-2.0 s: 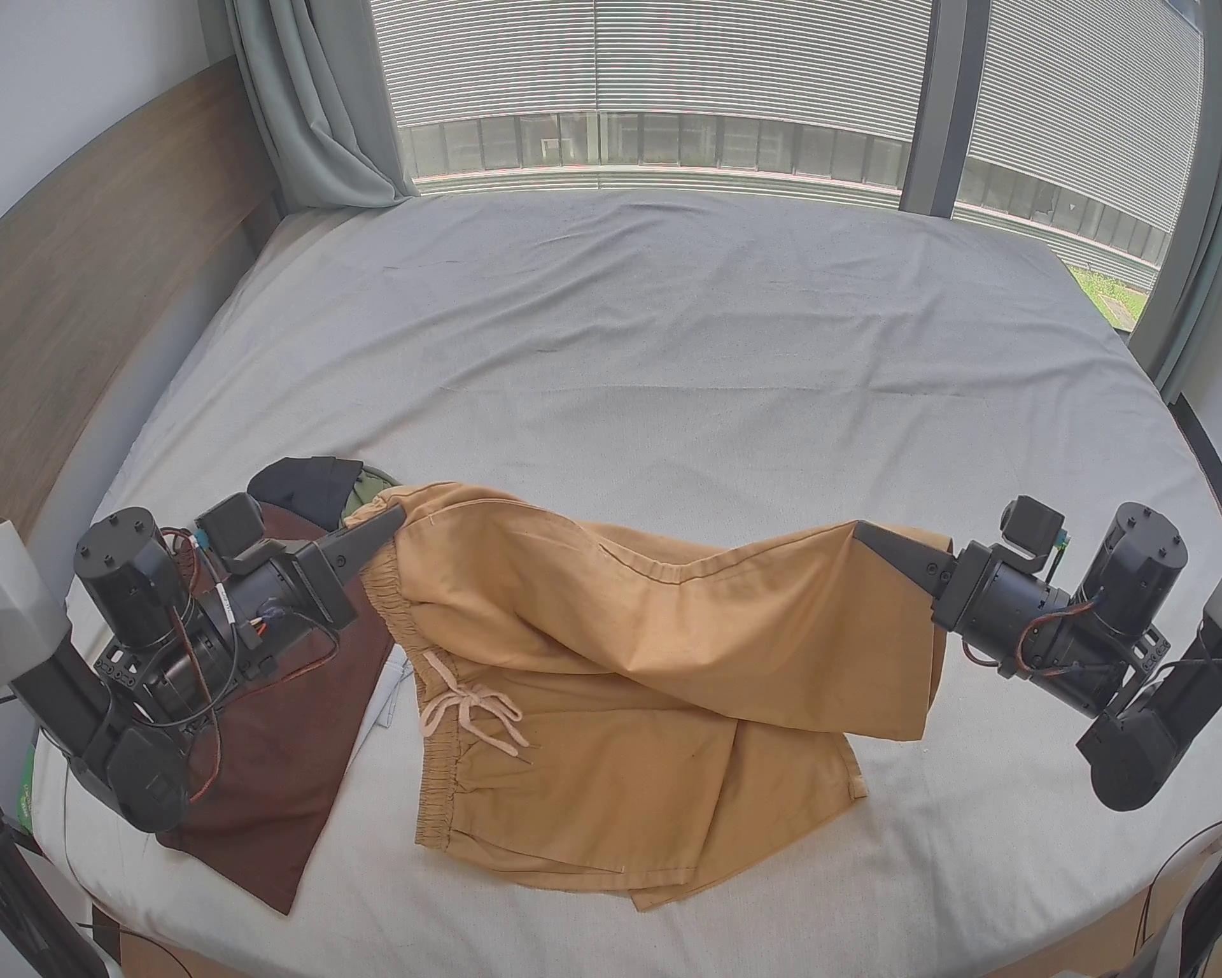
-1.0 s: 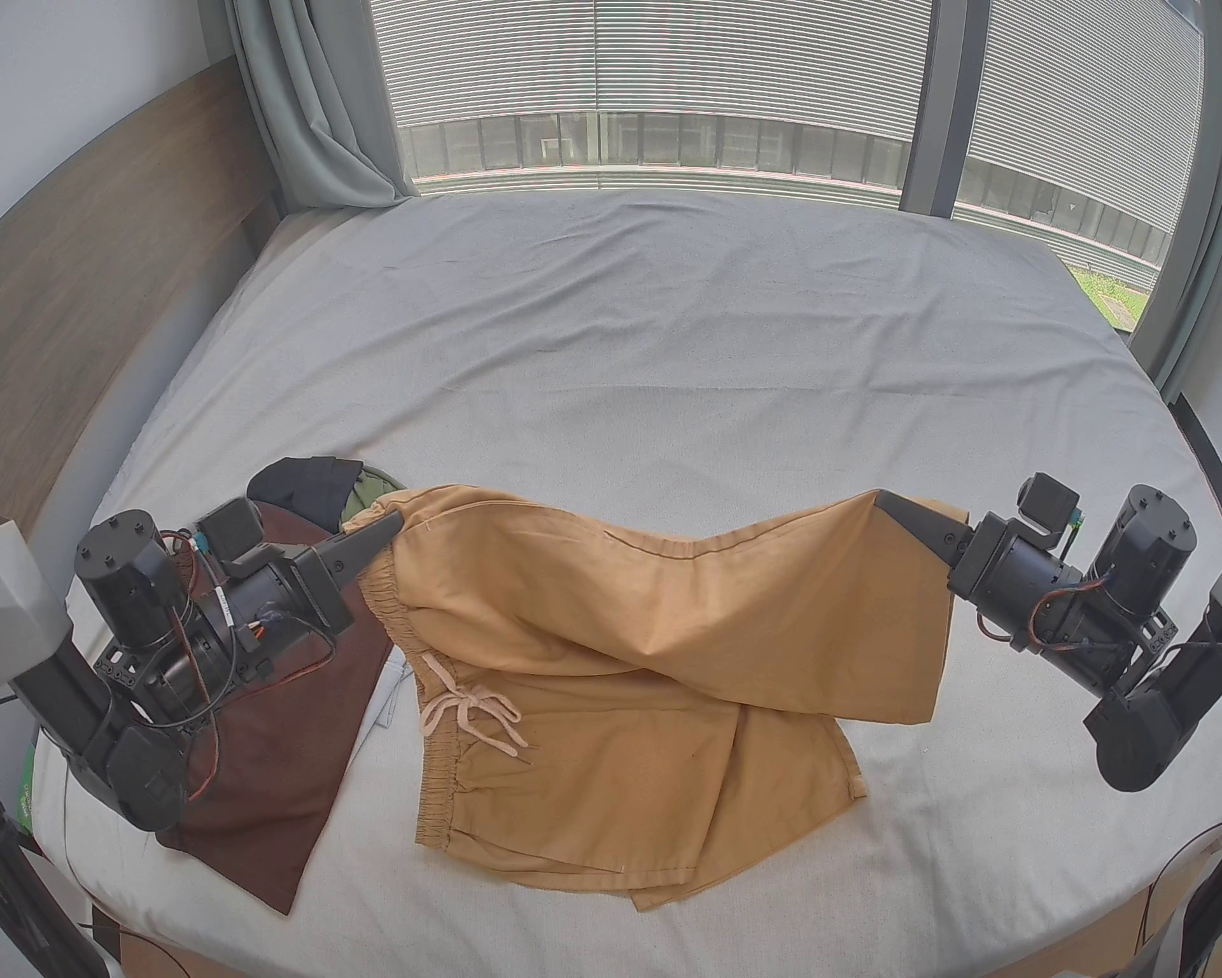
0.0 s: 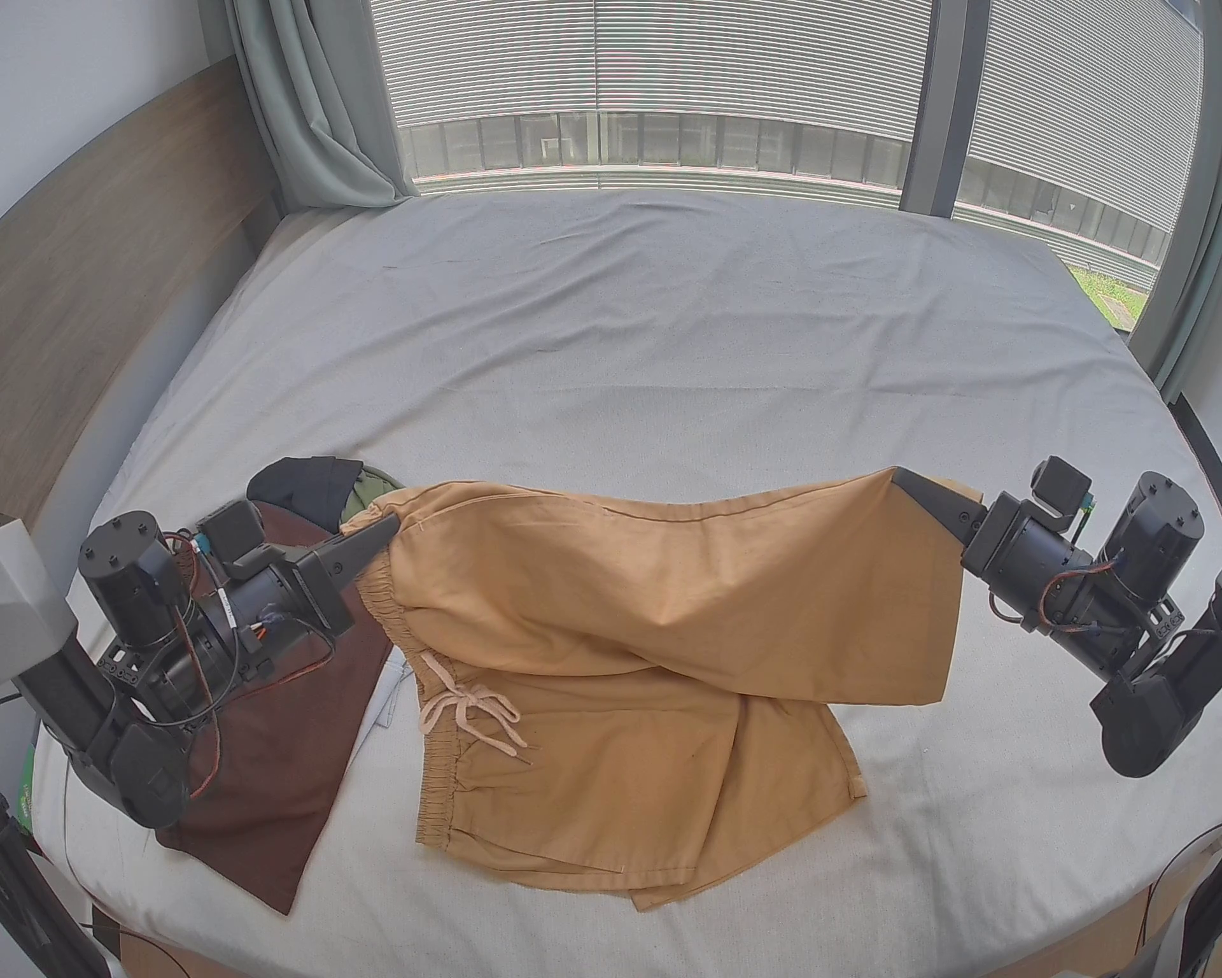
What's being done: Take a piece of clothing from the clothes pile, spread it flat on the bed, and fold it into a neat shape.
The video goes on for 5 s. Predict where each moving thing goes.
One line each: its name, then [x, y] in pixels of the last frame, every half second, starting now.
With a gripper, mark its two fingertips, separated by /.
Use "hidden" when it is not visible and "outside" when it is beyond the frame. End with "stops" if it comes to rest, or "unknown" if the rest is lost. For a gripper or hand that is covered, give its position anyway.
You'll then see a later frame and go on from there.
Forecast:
tan drawstring shorts: [651, 663] [649, 655] [645, 649] [642, 646] [642, 646] [639, 643] [635, 639] stops
robot's left gripper: [392, 524]/[396, 524] [378, 510]/[381, 510] [368, 501]/[371, 501] [359, 495]/[363, 495] [360, 496]/[363, 496] [359, 494]/[363, 494] [366, 495]/[369, 494] [377, 491]/[380, 490] [386, 478]/[389, 477] [395, 465]/[398, 464] [404, 468]/[406, 467]
robot's right gripper: [899, 470]/[900, 472] [904, 467]/[905, 468] [910, 465]/[911, 466] [916, 466]/[918, 467] [918, 466]/[920, 467] [911, 462]/[912, 463] [885, 442]/[887, 443] [864, 426]/[866, 428] [848, 421]/[850, 422] [835, 419]/[837, 420] [820, 432]/[822, 433]

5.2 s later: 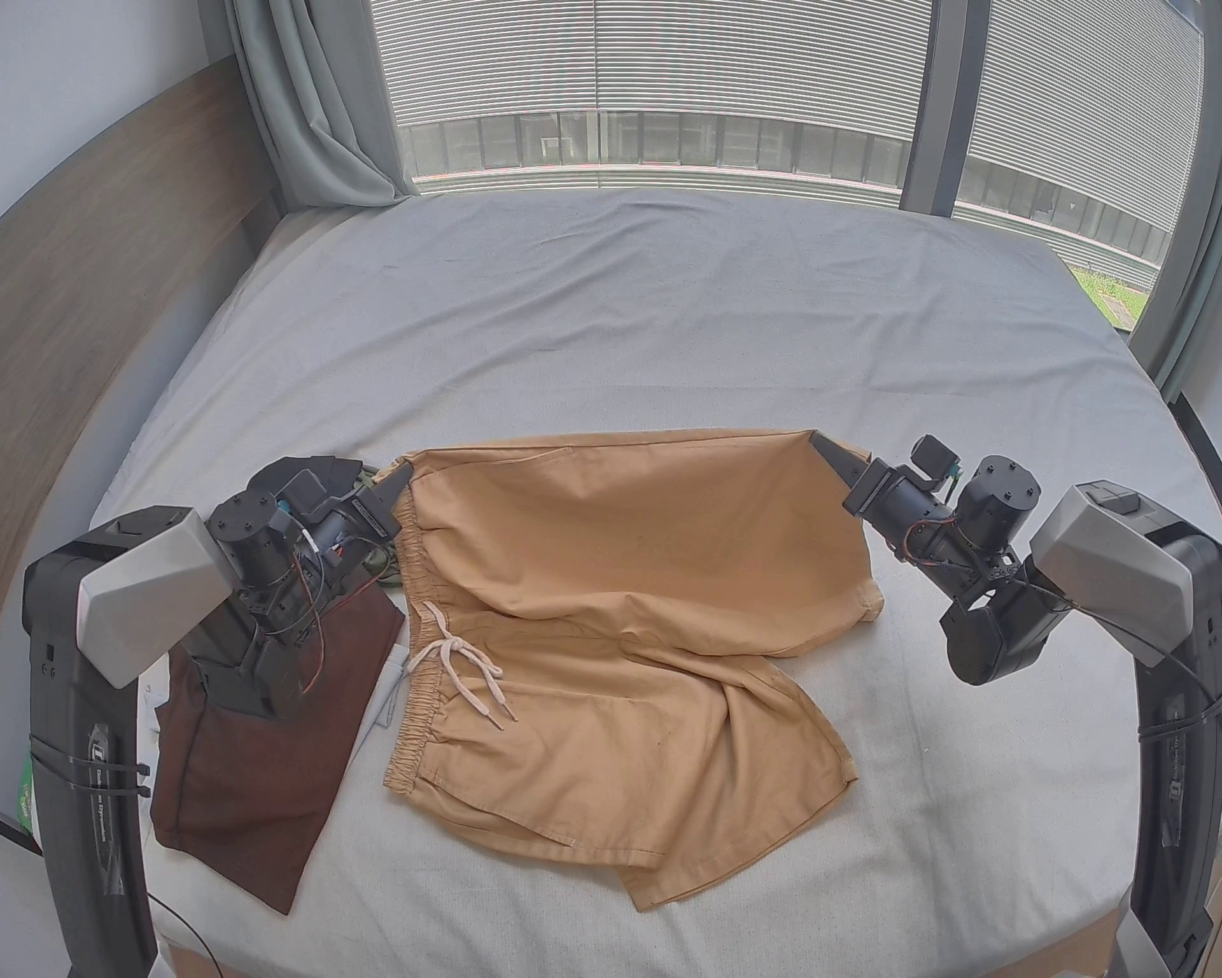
tan drawstring shorts: [626, 638] [625, 650] [624, 658] stops
robot's left gripper: [406, 472]/[408, 471] [407, 477]/[415, 472] [401, 500]/[444, 470] [387, 520]/[431, 490] [359, 548]/[405, 520] [334, 546]/[365, 542] [318, 575]/[359, 600] [338, 649]/[381, 680] [347, 672]/[397, 718] [354, 692]/[403, 736] [359, 705]/[408, 749]
robot's right gripper: [816, 435]/[817, 436] [808, 439]/[814, 441] [803, 447]/[841, 460] [796, 475]/[839, 484] [807, 487]/[852, 495] [825, 520]/[869, 524] [827, 558]/[870, 557] [834, 565]/[877, 563] [836, 572]/[879, 570] [842, 619]/[890, 613] [846, 705]/[898, 690]

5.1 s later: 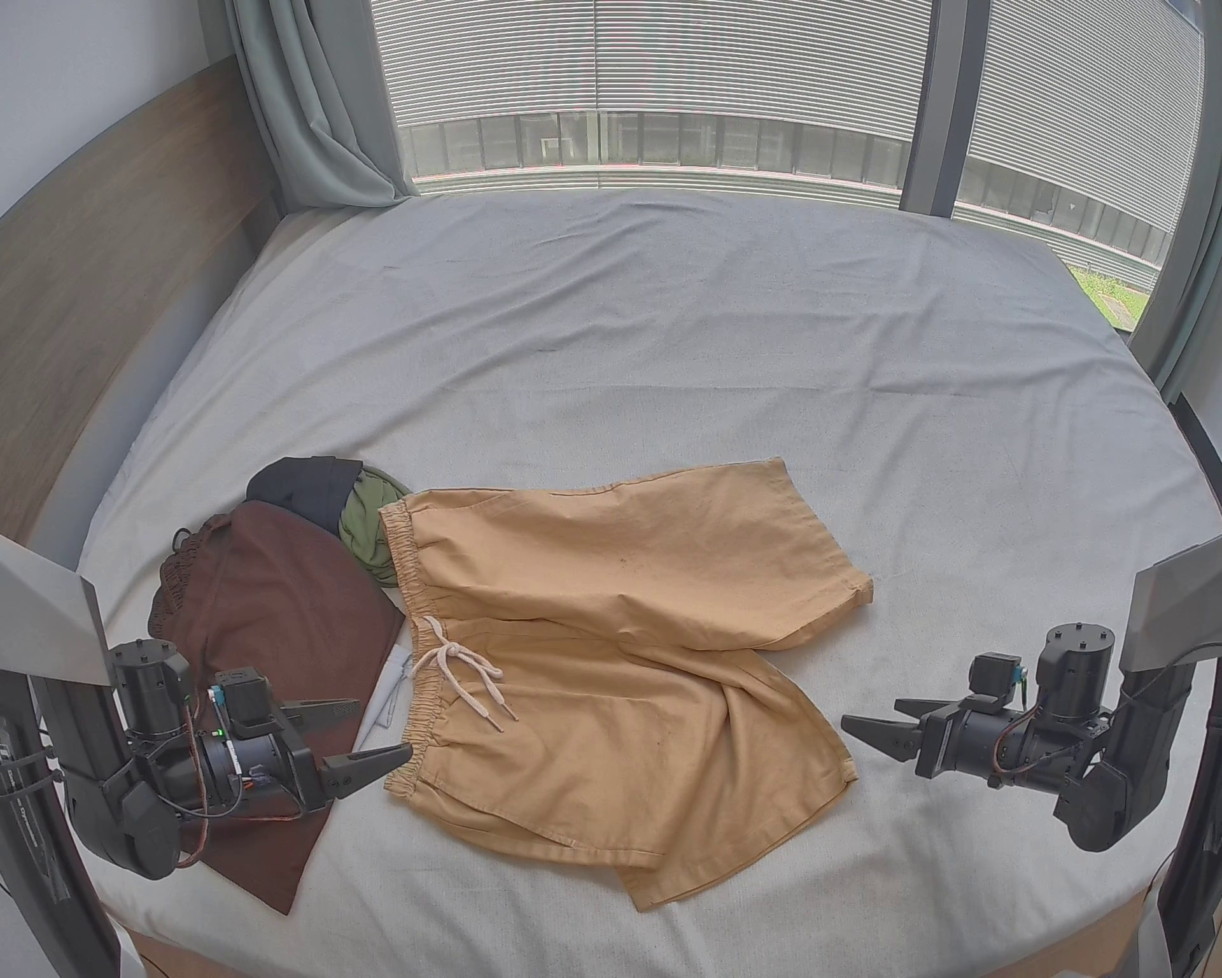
robot's left gripper: [360, 707]/[409, 751] [364, 718]/[413, 768] [365, 722]/[414, 770] [366, 723]/[415, 772] [367, 725]/[416, 774] [367, 726]/[415, 774] [368, 723]/[417, 772] [371, 714]/[419, 763] [377, 710]/[422, 764] [379, 733]/[423, 783] [377, 764]/[420, 803]
robot's right gripper: [845, 717]/[897, 700] [828, 764]/[881, 743] [810, 782]/[860, 762] [845, 761]/[848, 760] [873, 688]/[876, 688] [868, 635]/[871, 634] [863, 622]/[866, 622] [844, 638]/[890, 630] [848, 711]/[901, 688] [845, 726]/[899, 699] [845, 724]/[899, 698]

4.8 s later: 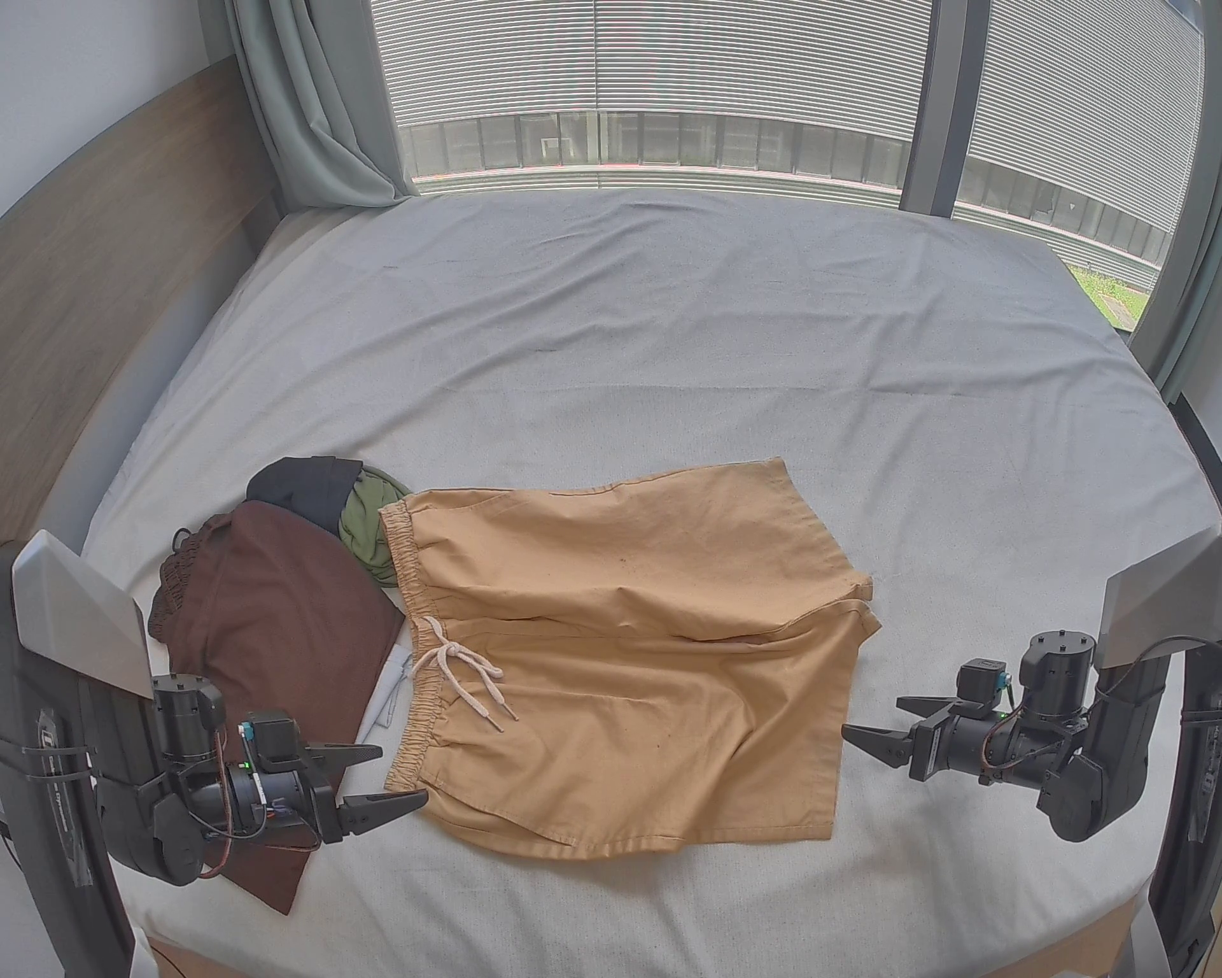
robot's left gripper: [381, 753]/[424, 797] [376, 779]/[418, 810] [392, 784]/[431, 789] [402, 778]/[432, 782] [416, 783]/[419, 784] [418, 785]/[421, 785] [417, 784]/[420, 785] [414, 781]/[417, 782] [414, 781]/[417, 781] [415, 782]/[418, 783] [413, 795]/[416, 796]
robot's right gripper: [845, 726]/[899, 699] [844, 723]/[898, 697] [844, 723]/[898, 696] [845, 724]/[899, 697] [842, 780]/[890, 746] [828, 817]/[874, 781] [808, 837]/[853, 802] [780, 840]/[826, 815] [797, 824]/[809, 818] [822, 815]/[825, 813] [854, 826]/[857, 824]

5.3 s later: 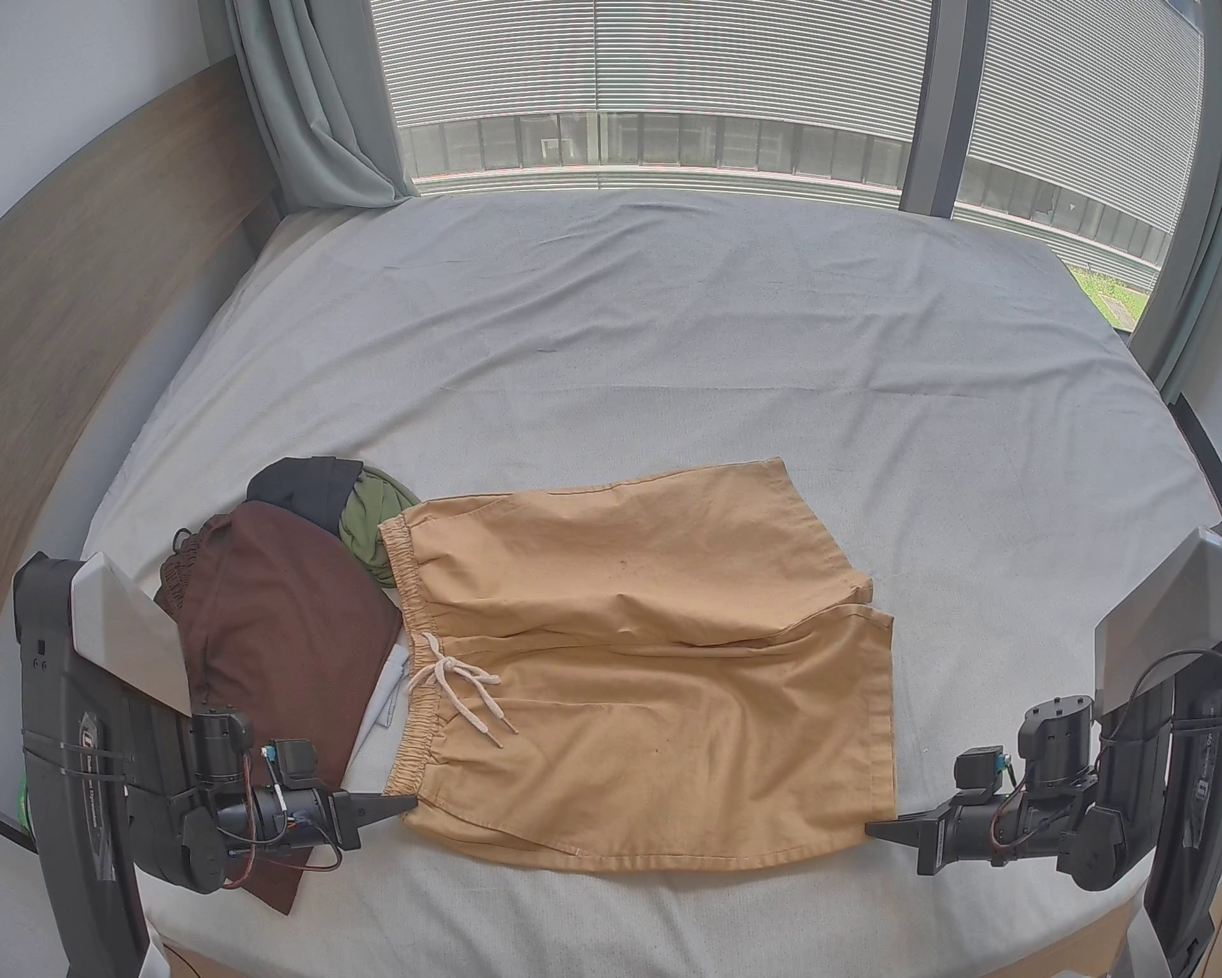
tan drawstring shorts: [644, 669] [642, 676] [641, 683] [639, 688] [638, 692] [636, 689] [636, 680] [635, 674] [634, 668] [634, 659] [634, 646]
robot's left gripper: [411, 802]/[415, 803] [401, 817]/[404, 819] [392, 822]/[395, 825] [387, 837]/[390, 840] [388, 853]/[391, 857] [393, 843]/[395, 846] [396, 789]/[398, 792] [397, 762]/[400, 765] [398, 739]/[401, 741] [393, 718]/[396, 721] [391, 700]/[394, 702]
robot's right gripper: [867, 826]/[870, 824] [871, 830]/[874, 828] [875, 838]/[878, 836] [879, 845]/[882, 842] [879, 844]/[881, 841] [881, 803]/[884, 801] [881, 776]/[884, 774] [885, 753]/[887, 750] [889, 737]/[892, 734] [894, 727]/[896, 725] [900, 716]/[903, 714]

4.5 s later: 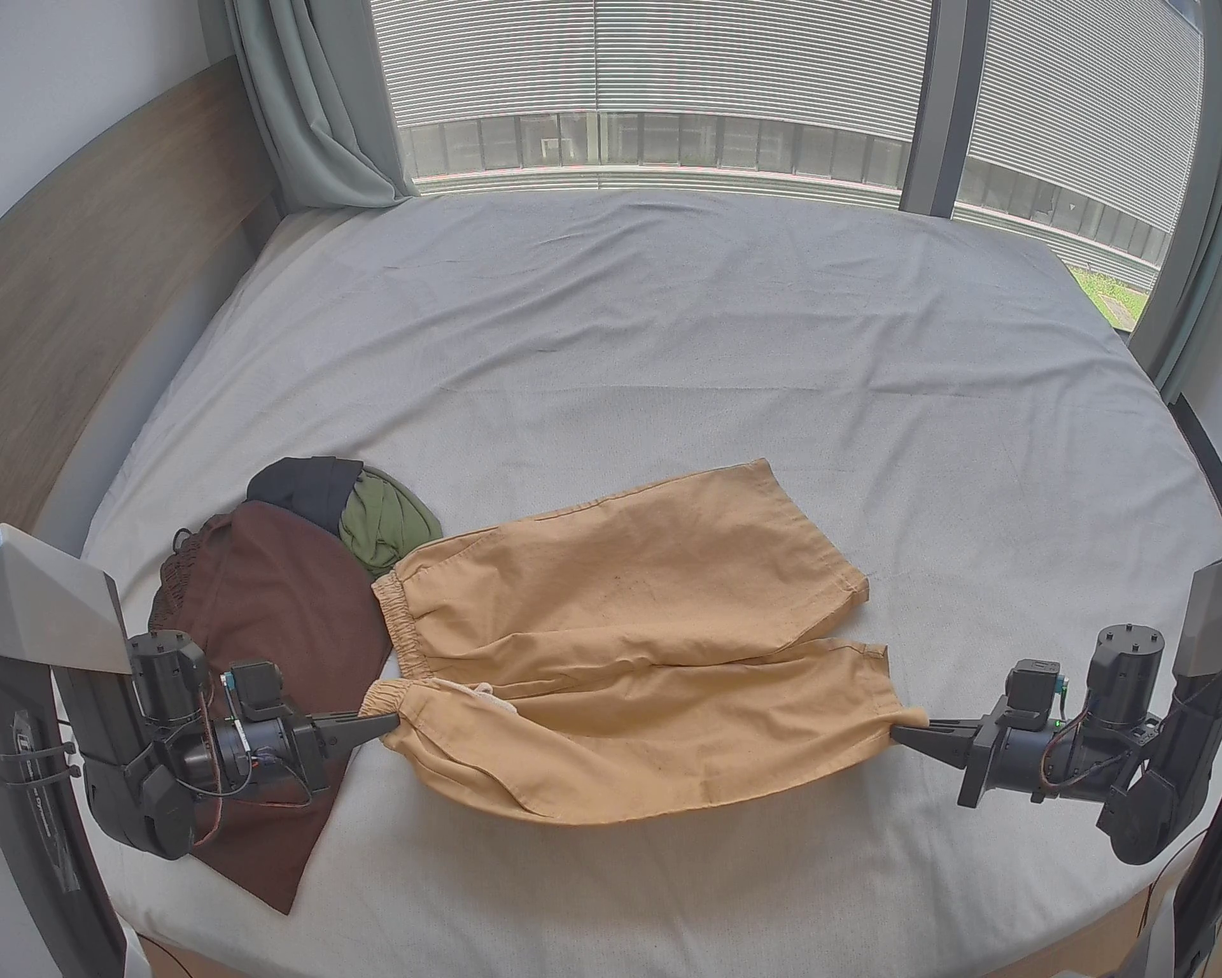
tan drawstring shorts: [634, 659] [634, 646] [635, 635] [636, 622] [636, 614] [636, 610] [637, 605] [639, 598] [644, 590] stops
robot's left gripper: [393, 718]/[396, 721] [391, 700]/[394, 702] [386, 683]/[389, 684] [385, 670]/[388, 672] [378, 654]/[381, 656] [377, 652]/[381, 654] [369, 639]/[372, 640] [368, 636]/[371, 637] [368, 625]/[371, 626] [377, 619]/[380, 619] [382, 616]/[386, 616]
robot's right gripper: [894, 727]/[896, 725] [900, 716]/[903, 714] [908, 695]/[910, 692] [911, 648]/[913, 646] [906, 620]/[909, 618] [904, 609]/[907, 607] [904, 579]/[906, 576] [889, 528]/[892, 526] [872, 475]/[874, 474] [855, 439]/[857, 439] [846, 423]/[849, 424]

